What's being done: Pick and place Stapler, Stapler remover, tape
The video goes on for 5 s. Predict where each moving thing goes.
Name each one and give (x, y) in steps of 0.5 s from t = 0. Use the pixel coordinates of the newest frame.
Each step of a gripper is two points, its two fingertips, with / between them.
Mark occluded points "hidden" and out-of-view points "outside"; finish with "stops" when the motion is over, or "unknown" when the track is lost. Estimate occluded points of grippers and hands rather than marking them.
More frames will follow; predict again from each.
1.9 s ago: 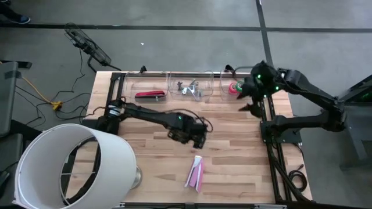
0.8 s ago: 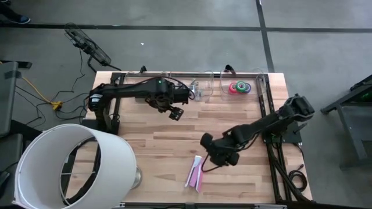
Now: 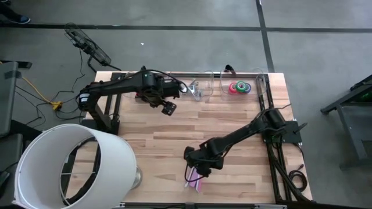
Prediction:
pink and white stapler: (195, 174) (195, 174) (194, 174) (191, 165) (189, 142) (198, 114) (205, 87) (213, 61) (218, 44) (218, 41) (216, 44)
robot's left gripper: (153, 102)/(165, 109) (152, 101)/(164, 108) (152, 101)/(164, 108) (152, 101)/(164, 108) (152, 101)/(164, 108) (161, 93)/(172, 101) (166, 80)/(178, 88) (184, 66)/(196, 74) (203, 55)/(210, 65) (203, 50)/(211, 59) (211, 49)/(217, 59)
robot's right gripper: (206, 164)/(195, 161) (204, 165)/(193, 162) (201, 166)/(193, 164) (200, 157)/(194, 152) (200, 141)/(195, 133) (206, 120)/(205, 111) (216, 92)/(217, 83) (217, 74)/(218, 66) (222, 58)/(222, 49) (221, 58)/(222, 50) (219, 61)/(219, 52)

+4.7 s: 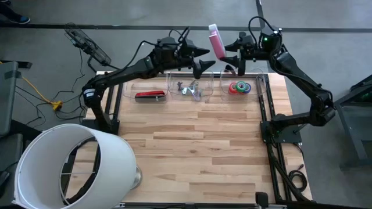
pink and white stapler: (217, 42) (216, 46) (215, 49) (209, 48) (201, 50) (202, 51) (203, 52) (204, 54) (194, 53) (174, 59) (161, 69)
robot's left gripper: (209, 50)/(215, 60) (212, 49)/(217, 61) (214, 50)/(218, 62) (216, 48)/(218, 62) (216, 49)/(218, 62) (213, 48)/(216, 61) (213, 51)/(215, 59) (213, 52)/(215, 60) (200, 46)/(205, 52) (171, 52)/(179, 55) (160, 65)/(167, 68)
robot's right gripper: (220, 59)/(220, 50) (220, 63)/(218, 54) (219, 66)/(217, 57) (210, 67)/(209, 58) (205, 67)/(205, 58) (208, 65)/(209, 55) (209, 66)/(209, 57) (209, 67)/(209, 59) (213, 69)/(215, 57) (225, 60)/(231, 49) (228, 59)/(234, 48)

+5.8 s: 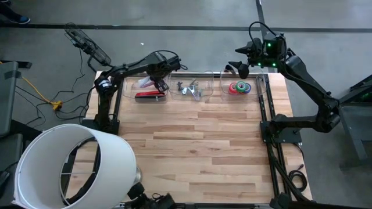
robot's left gripper: (151, 76)/(156, 82) (148, 81)/(150, 88) (149, 84)/(150, 91) (150, 83)/(151, 91) (149, 82)/(151, 93) (152, 80)/(156, 90) (177, 73)/(182, 83) (200, 91)/(201, 103) (213, 110)/(212, 122) (221, 116)/(222, 129) (223, 108)/(226, 122)
robot's right gripper: (228, 62)/(235, 51) (229, 62)/(235, 51) (228, 62)/(235, 52) (228, 62)/(235, 52) (229, 63)/(235, 52) (229, 63)/(235, 53) (229, 65)/(235, 56) (238, 81)/(243, 72) (240, 95)/(244, 86) (236, 108)/(236, 100) (237, 116)/(233, 108)

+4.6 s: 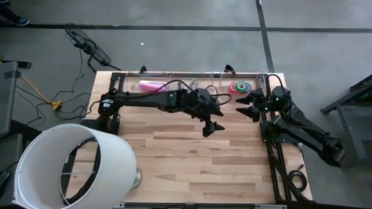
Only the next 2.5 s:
robot's left gripper: (223, 115)/(224, 128) (219, 106)/(223, 119) (191, 110)/(194, 122) (157, 109)/(157, 119) (145, 113)/(142, 123) (144, 114)/(145, 124)
robot's right gripper: (236, 109)/(235, 101) (237, 118)/(232, 109) (237, 119)/(234, 110) (236, 116)/(234, 108) stops

